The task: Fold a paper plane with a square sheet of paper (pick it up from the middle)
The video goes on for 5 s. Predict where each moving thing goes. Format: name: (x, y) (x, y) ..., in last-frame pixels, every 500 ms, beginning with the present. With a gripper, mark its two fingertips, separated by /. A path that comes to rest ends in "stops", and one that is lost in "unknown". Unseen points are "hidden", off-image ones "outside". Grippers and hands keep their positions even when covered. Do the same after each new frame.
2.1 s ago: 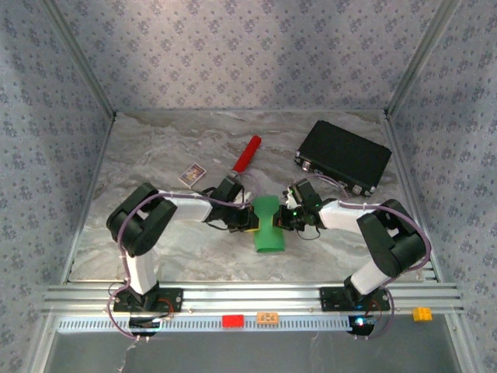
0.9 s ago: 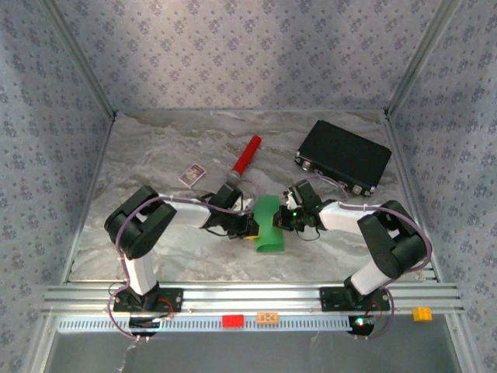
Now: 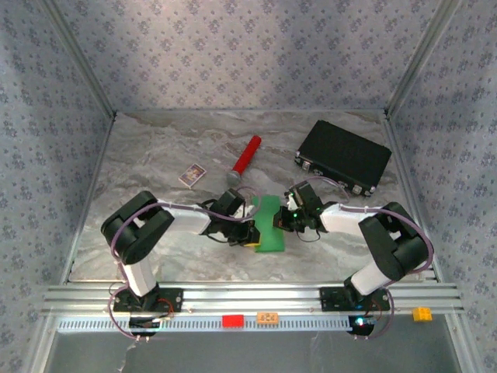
robot's left gripper: (259, 244)/(260, 244) (256, 244)/(257, 244) (259, 248)/(260, 248) (253, 254)/(254, 254) (253, 225)/(254, 224) (257, 226)/(258, 226) (254, 230)/(255, 230) (256, 217)/(258, 216) (259, 216)/(260, 216) (258, 213)/(259, 213) (257, 209)/(258, 209)

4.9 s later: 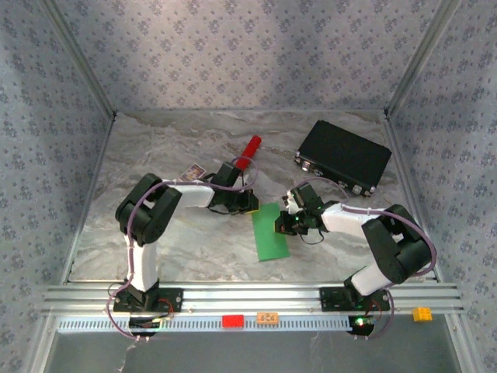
robot's left gripper: (258, 209)/(259, 209) (253, 204)/(254, 203) (254, 200)/(255, 199) (259, 202)/(261, 202) (261, 206)/(263, 205) (261, 209)/(262, 209) (261, 209)/(262, 209) (262, 209)/(263, 209) (262, 209)/(263, 209) (262, 209)/(263, 209) (255, 200)/(267, 199)
robot's right gripper: (276, 230)/(276, 230) (276, 230)/(276, 230) (276, 229)/(276, 229) (275, 226)/(275, 226) (279, 221)/(283, 222) (280, 241)/(289, 246) (277, 241)/(286, 247) (275, 231)/(282, 237) (275, 232)/(281, 237) (278, 233)/(280, 235) (275, 230)/(276, 231)

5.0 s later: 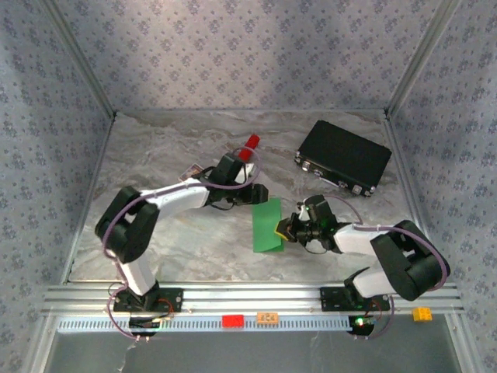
robot's left gripper: (255, 200)/(267, 199) (240, 209)/(253, 209) (254, 225)/(266, 233) (262, 237)/(275, 253) (262, 232)/(274, 249) (266, 236)/(272, 246) (270, 241)/(270, 241) (269, 234)/(269, 234) stops
robot's right gripper: (275, 230)/(276, 231) (267, 222)/(270, 225) (271, 223)/(273, 225) (270, 223)/(272, 225) (270, 222)/(272, 224) (270, 222)/(272, 224) (272, 221)/(276, 224) (287, 217)/(291, 220) (277, 232)/(279, 233) (274, 229)/(276, 230) (274, 229)/(276, 230)

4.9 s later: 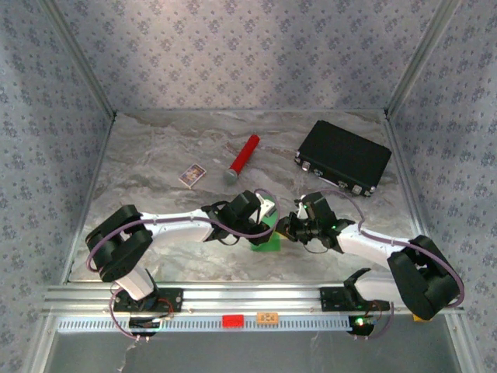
robot's left gripper: (269, 234)/(270, 235) (268, 234)/(268, 234) (268, 234)/(268, 234) (269, 234)/(269, 234) (268, 234)/(268, 234) (261, 231)/(261, 231) (259, 233)/(259, 233) (260, 233)/(260, 233) stops
robot's right gripper: (274, 229)/(276, 230) (277, 236)/(279, 237) (278, 241)/(279, 242) (284, 239)/(286, 239) (278, 238)/(279, 238) (278, 238)/(279, 238) (278, 238)/(279, 238) (273, 238)/(275, 238) stops

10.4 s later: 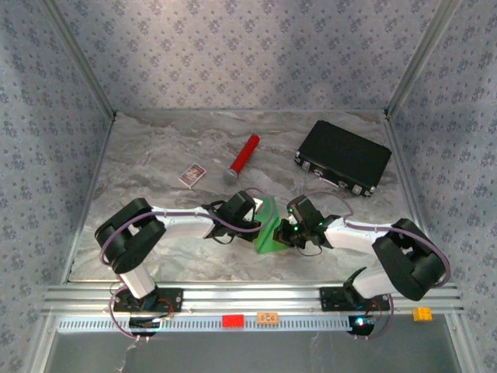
robot's right gripper: (274, 238)/(275, 239) (274, 238)/(275, 239) (274, 238)/(275, 239) (274, 238)/(276, 239) (274, 238)/(276, 239) (275, 238)/(276, 239) (275, 238)/(276, 239) (275, 238)/(277, 239) (270, 227)/(271, 227) (266, 225)/(266, 225) (271, 230)/(272, 231)

